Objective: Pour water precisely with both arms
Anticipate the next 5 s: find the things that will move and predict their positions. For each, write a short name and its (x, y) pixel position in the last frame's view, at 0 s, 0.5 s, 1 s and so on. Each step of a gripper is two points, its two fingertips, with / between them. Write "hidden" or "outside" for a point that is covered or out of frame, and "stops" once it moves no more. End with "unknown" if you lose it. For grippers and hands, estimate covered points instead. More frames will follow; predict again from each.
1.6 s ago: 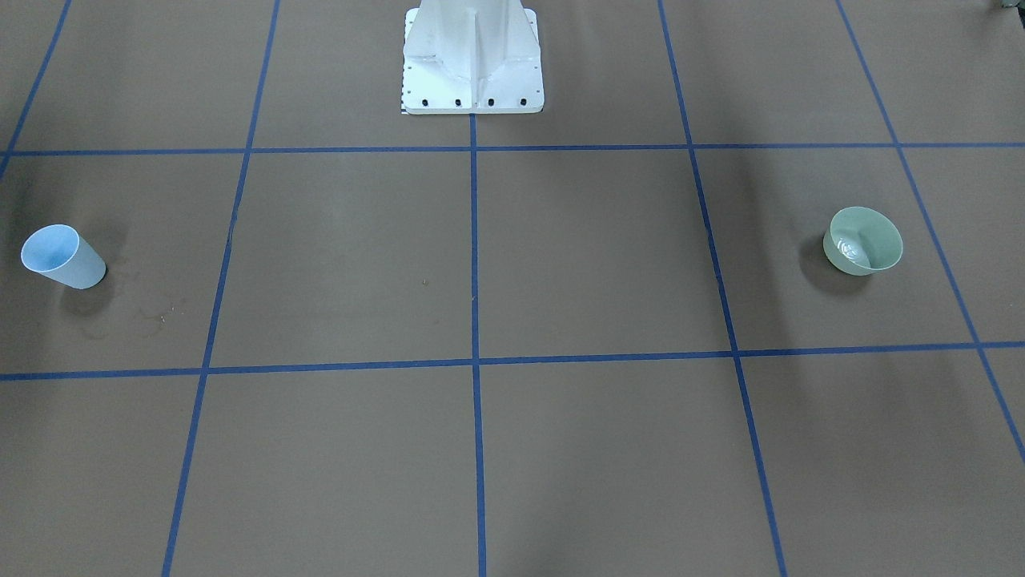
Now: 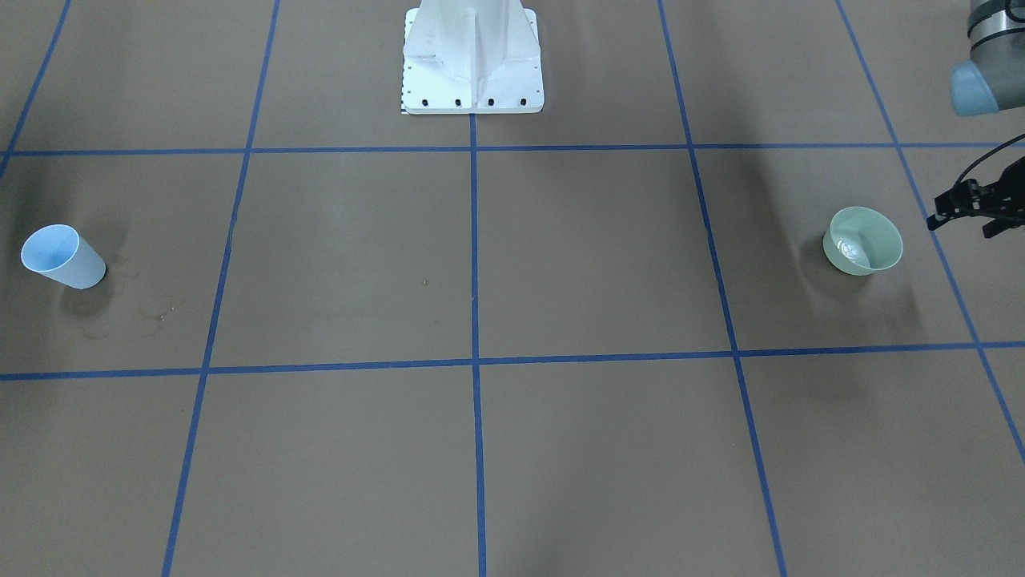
pale green bowl: (863, 242) (863, 242) (847, 242) (793, 240) (740, 239) (662, 247) (577, 258) (492, 269) (465, 275) stops
robot's left gripper: (976, 236)/(925, 228) (942, 237)/(894, 230) (919, 249)/(875, 241) (887, 248)/(879, 247) (798, 244)/(797, 244) (616, 234)/(615, 234) (515, 254)/(514, 254) (498, 267)/(497, 267) (500, 271)/(499, 271) stops

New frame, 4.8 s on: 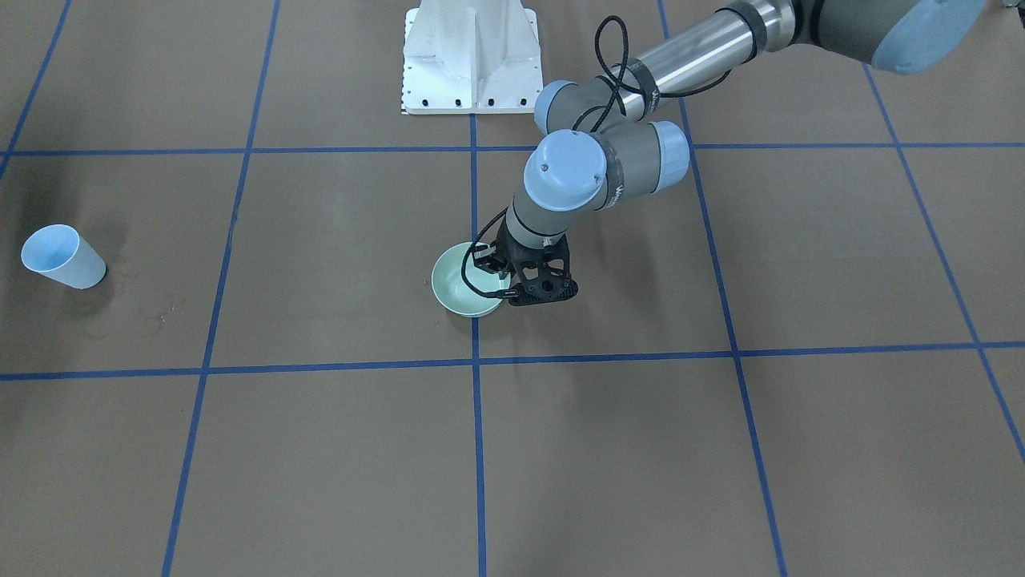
robot's left gripper: (505, 273)/(503, 273) (517, 271)/(490, 273) (549, 258)/(508, 261) (556, 256)/(516, 259) (563, 253)/(522, 256) (572, 251)/(531, 254) stops
robot's right gripper: outside outside outside outside (26, 199)/outside (53, 202)/(1, 240) (65, 215)/(12, 250) (82, 224)/(28, 257) (82, 231)/(28, 263) (83, 234)/(29, 265) (89, 239)/(35, 269)

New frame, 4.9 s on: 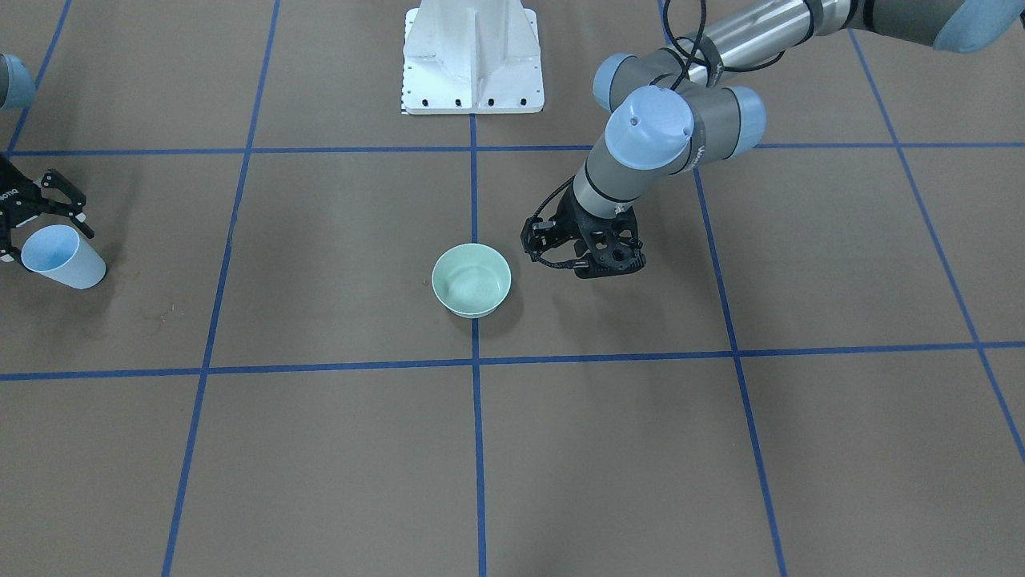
light blue cup: (66, 258) (66, 258) (66, 258) (71, 260) (98, 270) (126, 281) (161, 289) (292, 270) (372, 254) (431, 242) (433, 243)
robot's left gripper: (575, 252)/(534, 255) (575, 252)/(533, 255) (574, 251)/(532, 254) (573, 249)/(531, 252) (572, 248)/(530, 251) (580, 248)/(538, 250) (651, 251)/(611, 252) (695, 265)/(655, 265) (717, 272)/(676, 271) (746, 272)/(706, 270) (751, 270)/(710, 269)
robot's right gripper: (89, 238)/(35, 268) (90, 244)/(35, 274) (90, 246)/(35, 277) (89, 246)/(37, 276) (91, 252)/(47, 278) (110, 261)/(69, 286) (185, 282)/(144, 307) (317, 267)/(276, 290) (417, 236)/(377, 255) (448, 235)/(413, 255) (449, 233)/(423, 258)

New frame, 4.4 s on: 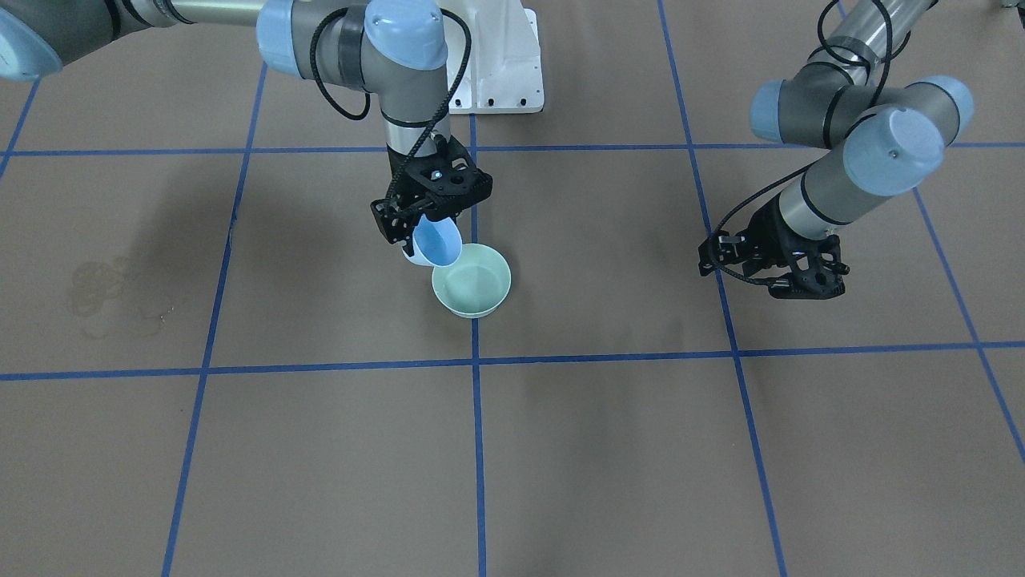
light blue cup: (431, 242) (433, 243) (433, 247) (429, 257) (426, 266) (419, 266) (415, 263) (414, 257) (408, 260) (337, 266) (219, 268)
robot's left gripper: (742, 272)/(701, 270) (750, 271)/(709, 269) (752, 269)/(712, 268) (756, 265)/(716, 264) (759, 264)/(720, 263) (762, 265)/(722, 264) (763, 265)/(723, 264) (764, 265)/(725, 264) (763, 264)/(723, 263) stops
robot's right gripper: (446, 235)/(409, 253) (451, 236)/(423, 260) (441, 235)/(421, 262) (441, 253)/(431, 284) (429, 254)/(430, 285) (417, 255)/(426, 289) (408, 248)/(423, 282) (412, 242)/(429, 276) (423, 250)/(429, 281) (374, 252)/(346, 278) (229, 262)/(180, 285)

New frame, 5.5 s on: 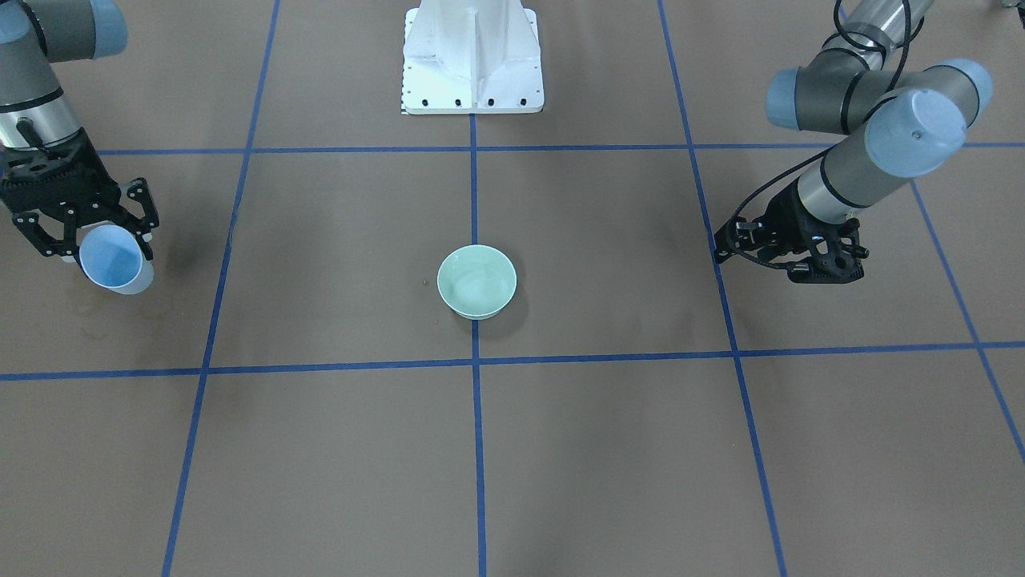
light blue cup: (117, 261) (80, 268) (45, 274) (48, 274) (51, 274) (54, 274) stops
robot's left gripper: (757, 260)/(717, 258) (757, 258)/(717, 256) (757, 257)/(717, 255) (757, 257)/(717, 255) (757, 256)/(716, 254) (756, 254)/(715, 251) (755, 253)/(714, 251) (712, 249)/(672, 250) (588, 257)/(545, 261) (535, 262)/(494, 267) (520, 272)/(493, 275)
robot's right gripper: (148, 259)/(95, 274) (90, 269)/(40, 278) (70, 276)/(23, 280) (71, 279)/(26, 282) (76, 278)/(31, 281) (81, 273)/(21, 277) (65, 263)/(6, 270) (13, 264)/outside outside outside outside

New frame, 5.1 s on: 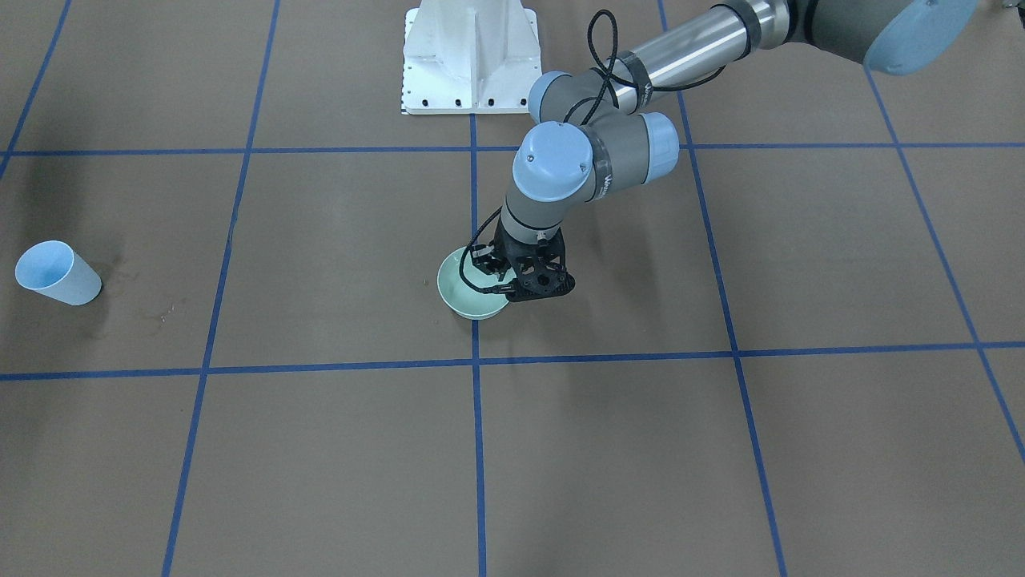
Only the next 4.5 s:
pale green bowl: (477, 282) (578, 270) (679, 258) (751, 258) (815, 262) (847, 264) stops
robot's left gripper: (516, 273)/(497, 275) (545, 274)/(544, 274) (736, 258)/(735, 258) (852, 259)/(851, 259) (875, 263)/(873, 263) (918, 265)/(884, 260) (993, 257)/(940, 250) outside outside outside

